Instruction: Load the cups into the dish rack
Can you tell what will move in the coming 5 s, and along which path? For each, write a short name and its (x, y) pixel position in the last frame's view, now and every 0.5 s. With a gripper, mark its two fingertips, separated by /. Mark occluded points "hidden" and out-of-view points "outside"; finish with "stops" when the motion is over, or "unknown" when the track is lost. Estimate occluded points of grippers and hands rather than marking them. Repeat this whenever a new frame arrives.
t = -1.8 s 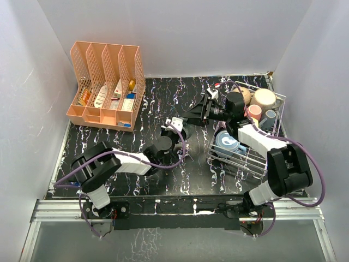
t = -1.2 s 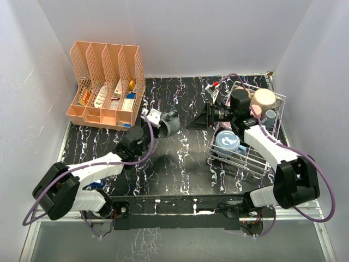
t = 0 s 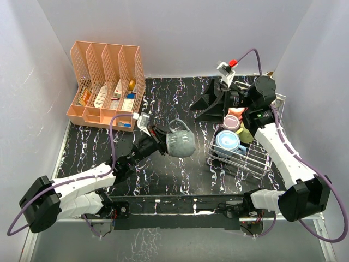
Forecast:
grey-green mug: (181, 142) (187, 141) (189, 139) (190, 139) (190, 139) (194, 138) (206, 137) (223, 122) (243, 119) (257, 130) (261, 140)
robot's left gripper: (184, 135)/(185, 136) (189, 134)/(190, 135) (189, 131)/(190, 131) (190, 131)/(191, 132) (191, 132)/(192, 132) (188, 130)/(191, 131) (175, 135)/(182, 142) (147, 106)/(163, 112) (135, 133)/(151, 142) (128, 130)/(146, 138) (126, 130)/(145, 138)
robot's right gripper: (194, 118)/(189, 108) (185, 126)/(181, 116) (180, 130)/(177, 121) (177, 130)/(176, 123) (177, 126)/(177, 125) (181, 125)/(180, 123) (191, 122)/(190, 120) (212, 109)/(212, 106) (231, 106)/(233, 103) (247, 118)/(249, 114) (254, 133)/(255, 130)

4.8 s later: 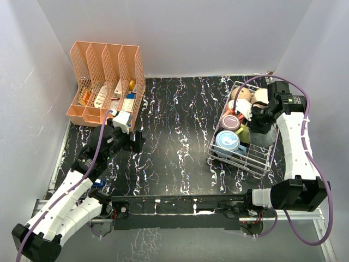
grey-green mug: (262, 136) (260, 146) (258, 149) (258, 149) (259, 149) (256, 147) stops
robot's left gripper: (127, 130)/(145, 138) (127, 130)/(145, 138) (127, 130)/(145, 138) (127, 131)/(145, 139) (127, 131)/(145, 139) (131, 132)/(148, 141) (156, 135)/(164, 143) (176, 144)/(184, 152) (185, 148)/(194, 152) (183, 148)/(192, 152) (182, 149)/(191, 153)
robot's right gripper: (252, 131)/(253, 127) (256, 141)/(257, 137) (257, 142)/(257, 139) (255, 143)/(257, 135) (269, 145)/(273, 138) (263, 146)/(267, 138) (256, 144)/(264, 132) (223, 119)/(231, 102) (248, 124)/(258, 107) (265, 142)/(277, 128) (261, 144)/(269, 132)

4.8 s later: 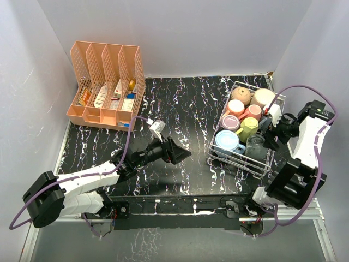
robot's left gripper: (182, 149)/(191, 153) (183, 149)/(190, 153) (182, 150)/(190, 154) (180, 151)/(188, 155) (179, 151)/(187, 155) (177, 152)/(185, 155) (176, 152)/(184, 156) (174, 152)/(182, 156) (166, 134)/(179, 140) (139, 80)/(154, 79) (132, 66)/(147, 66)
robot's right gripper: (262, 145)/(271, 132) (261, 142)/(267, 132) (256, 139)/(260, 133) (255, 137)/(256, 135) (260, 137)/(261, 134) (246, 141)/(246, 138) (240, 147)/(240, 142) (233, 145)/(236, 132) (213, 136)/(219, 119) (206, 83)/(222, 66) (217, 63)/(238, 46)

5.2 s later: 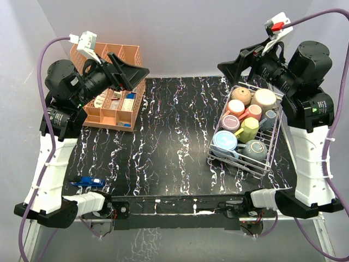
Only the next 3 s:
robot's right gripper: (218, 64)/(240, 50) (228, 64)/(252, 54) (234, 62)/(259, 52) (241, 57)/(267, 50) (242, 57)/(267, 50) (242, 57)/(268, 50) (244, 57)/(270, 49)

